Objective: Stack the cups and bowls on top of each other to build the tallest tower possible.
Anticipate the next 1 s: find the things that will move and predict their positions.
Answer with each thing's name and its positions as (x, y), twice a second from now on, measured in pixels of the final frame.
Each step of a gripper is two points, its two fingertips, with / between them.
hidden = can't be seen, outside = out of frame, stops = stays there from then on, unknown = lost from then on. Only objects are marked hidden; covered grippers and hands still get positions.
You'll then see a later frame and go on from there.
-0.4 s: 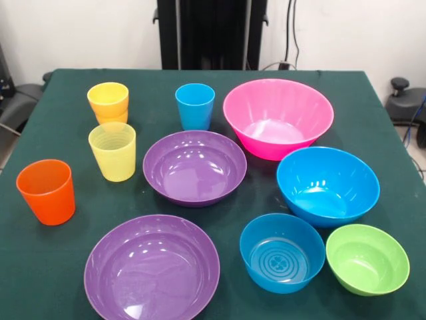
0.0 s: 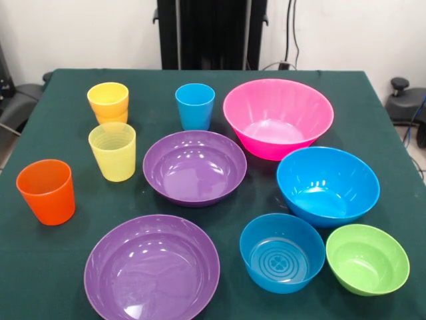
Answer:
gripper: outside outside (301, 2)/outside

